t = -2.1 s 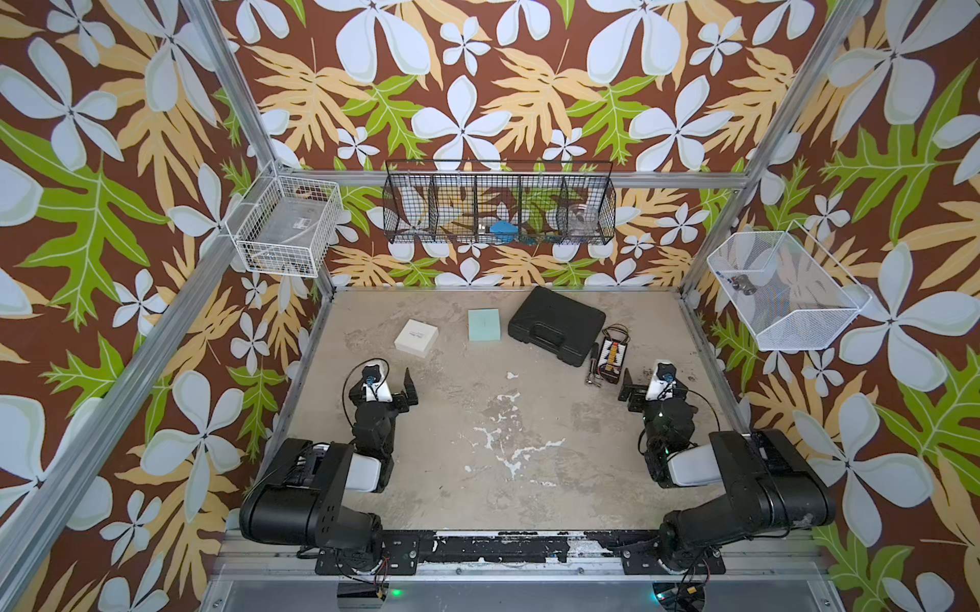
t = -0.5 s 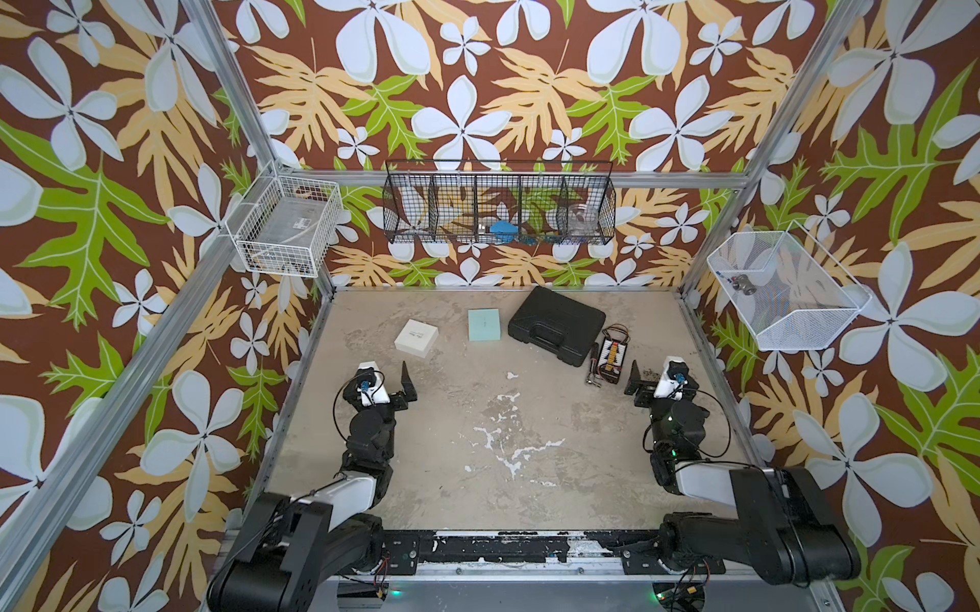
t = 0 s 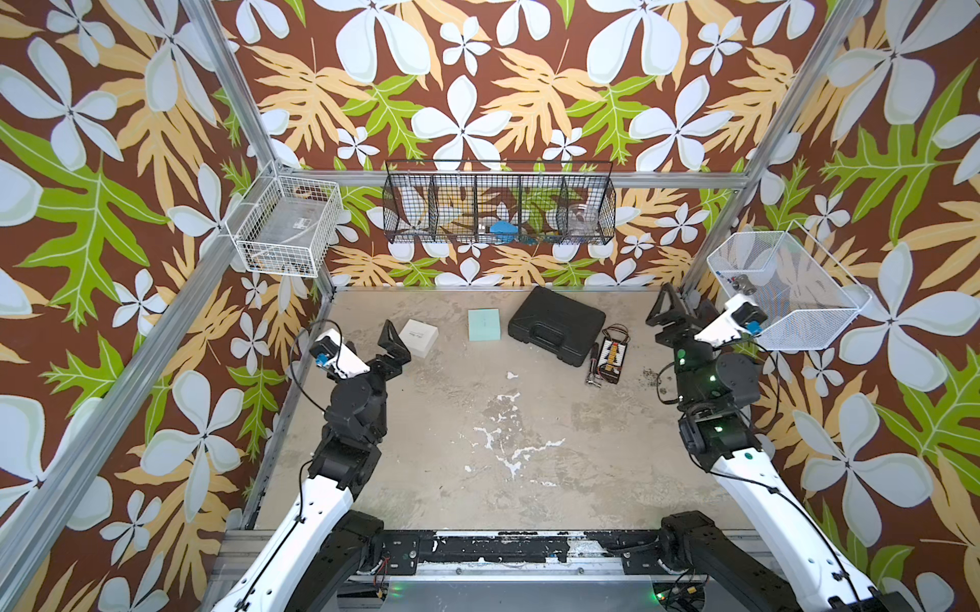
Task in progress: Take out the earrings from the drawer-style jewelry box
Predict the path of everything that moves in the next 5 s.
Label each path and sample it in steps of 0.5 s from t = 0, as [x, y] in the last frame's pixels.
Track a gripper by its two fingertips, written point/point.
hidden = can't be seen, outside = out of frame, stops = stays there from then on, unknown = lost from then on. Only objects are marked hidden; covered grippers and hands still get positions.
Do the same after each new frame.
cream drawer-style jewelry box: [416, 340] [416, 340] [416, 340] [416, 340] [416, 340] [416, 340] [416, 340] [416, 341] [424, 355] [434, 373] [461, 400]
robot's left gripper: [354, 342]/[390, 323] [394, 394]/[421, 366] [397, 404]/[430, 378] [391, 361]/[418, 333] [392, 333]/[414, 312] [393, 332]/[413, 315] [393, 334]/[413, 319] [394, 335]/[414, 320] [399, 343]/[417, 330] [416, 365]/[433, 351] [445, 391]/[464, 378]
robot's right gripper: [664, 286]/[700, 302] [621, 318]/[646, 336] [597, 380]/[626, 377] [541, 384]/[573, 370] [517, 356]/[549, 348] [505, 355]/[536, 349] [506, 362]/[537, 356] [510, 371]/[540, 365] [511, 374]/[542, 368] [515, 386]/[547, 379] [525, 402]/[557, 394]

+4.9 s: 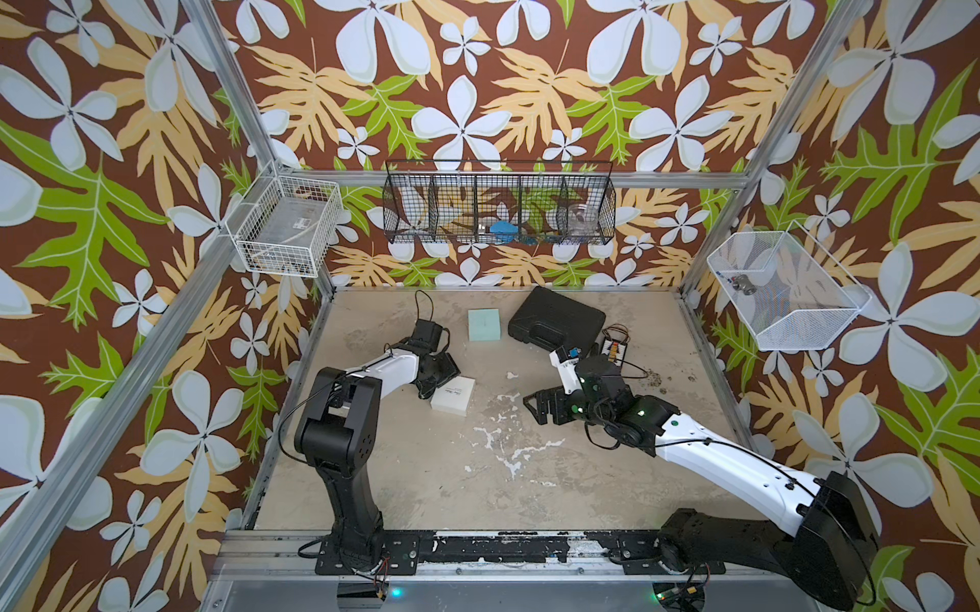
cream drawer-style jewelry box: [453, 395] [492, 419] [498, 421] [508, 439] [508, 439] [508, 439] [509, 435] [522, 412] [534, 405] [538, 404] [544, 404]
robot's left gripper: [438, 386]/[457, 373] [476, 406]/[498, 395] [493, 396]/[517, 387] [527, 413]/[551, 406] [520, 422]/[545, 411] [499, 478]/[522, 453] [501, 451]/[522, 425] [508, 421]/[531, 405] [520, 419]/[540, 410] [520, 411]/[539, 405] [525, 412]/[539, 408]
robot's right gripper: [524, 400]/[556, 392] [532, 411]/[564, 403] [542, 410]/[575, 404] [556, 406]/[590, 402] [557, 403]/[592, 401] [539, 402]/[569, 399] [542, 406]/[571, 402] [551, 421]/[574, 417] [561, 438]/[580, 436] [554, 436]/[567, 435] [547, 429]/[556, 428]

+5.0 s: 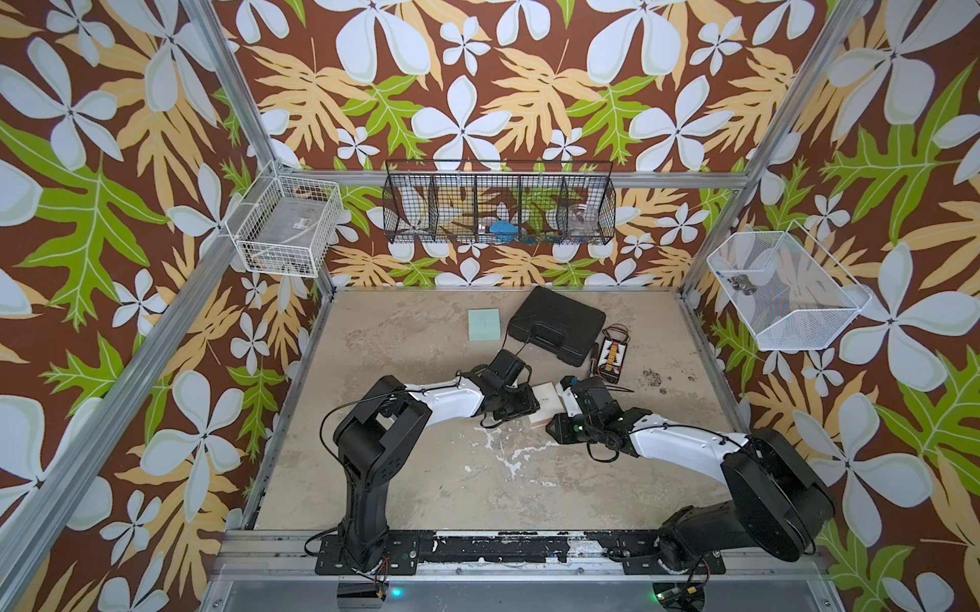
robot's right gripper: [547, 429]/[556, 428] [544, 425]/[551, 425] [548, 425]/[548, 425] [552, 430]/[552, 430] [557, 443]/[557, 443] [560, 450]/[561, 450] [565, 428]/[575, 427] [550, 426]/[557, 424] stops

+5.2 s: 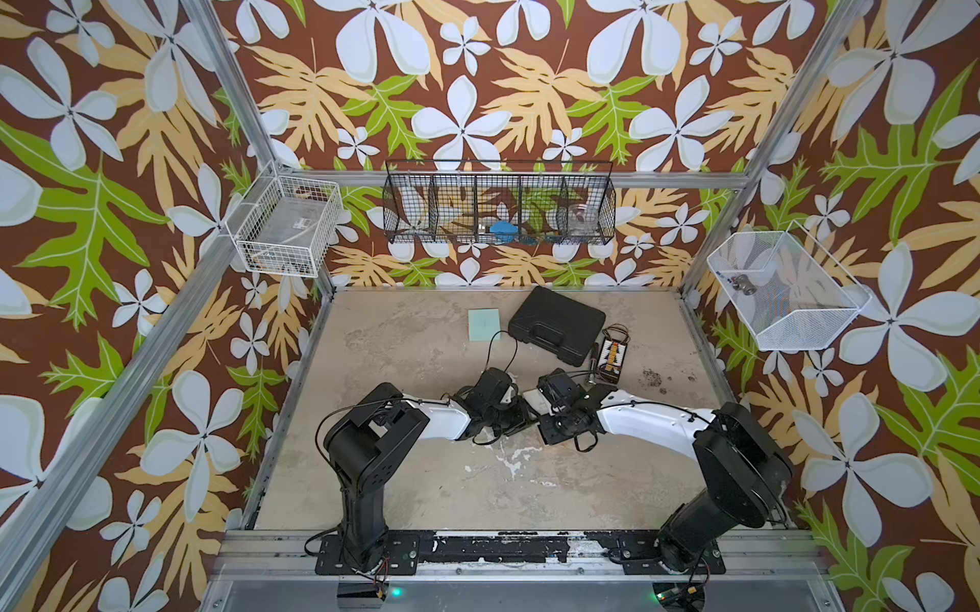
robot's right gripper: [550, 431]/[552, 430] [550, 425]/[552, 425] [569, 446]/[572, 445] [579, 487]/[582, 486] [564, 477]/[574, 473] [563, 435]/[573, 431] [558, 425]/[565, 420] [559, 430]/[566, 426] stops

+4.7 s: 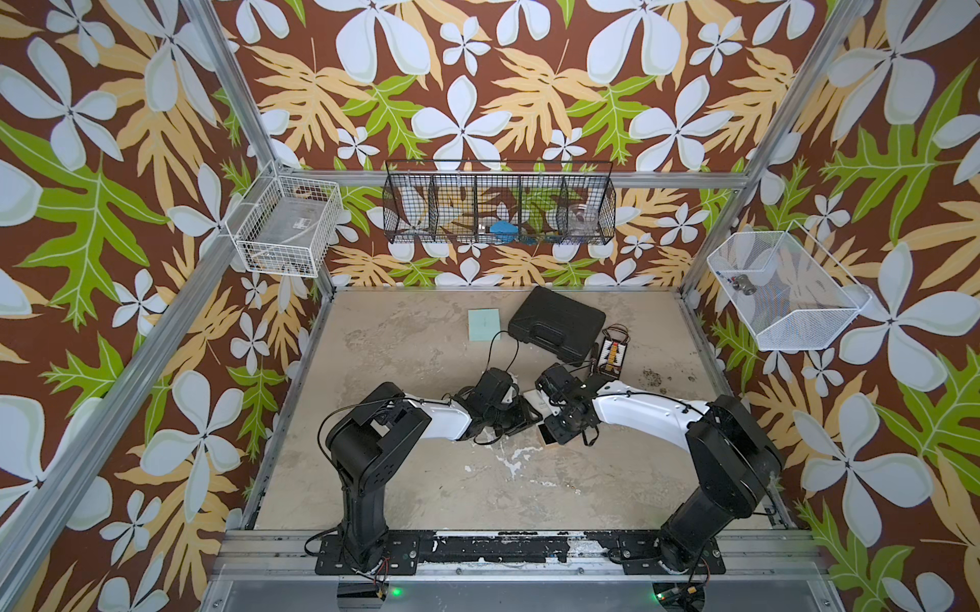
robot's left gripper: [533, 424]/[542, 419] [533, 424]/[542, 419] [533, 424]/[542, 419] [532, 424]/[542, 418] [531, 421]/[544, 414] [530, 405]/[544, 398] [527, 383]/[539, 378] [531, 380]/[540, 377] [538, 386]/[546, 385] [545, 392]/[553, 391] [543, 386]/[555, 383]
robot's right gripper: [561, 430]/[563, 429] [561, 426]/[563, 425] [563, 422]/[564, 421] [575, 453]/[578, 452] [579, 477]/[581, 476] [575, 476]/[581, 474] [572, 461]/[583, 458] [566, 454]/[575, 452] [558, 446]/[567, 445] [554, 438]/[562, 436] [550, 430]/[558, 429]

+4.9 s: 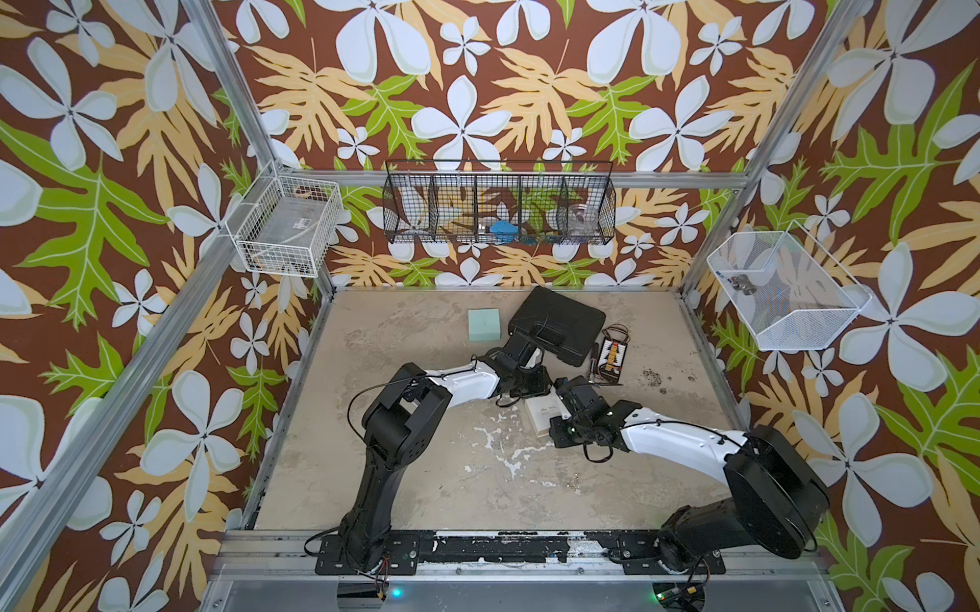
mint green jewelry box: [484, 324] [484, 324] [484, 324] [484, 324] [484, 324] [485, 325] [487, 332] [492, 347] [501, 360] stops
robot's left gripper: [545, 390]/[555, 388] [492, 353]/[509, 342] [460, 324]/[475, 310] [459, 308]/[471, 293] [462, 304]/[473, 292] [462, 311]/[474, 303] [468, 314]/[481, 307] [473, 334]/[486, 330] [475, 355]/[487, 352] [495, 330]/[517, 332] [496, 333]/[517, 338]
robot's right gripper: [550, 433]/[558, 432] [544, 399]/[557, 397] [535, 369]/[550, 369] [540, 365]/[554, 366] [546, 374]/[560, 375] [549, 377]/[562, 378] [549, 382]/[562, 382] [549, 384]/[563, 385] [549, 385]/[563, 385] [553, 388]/[567, 389] [561, 401]/[575, 402]

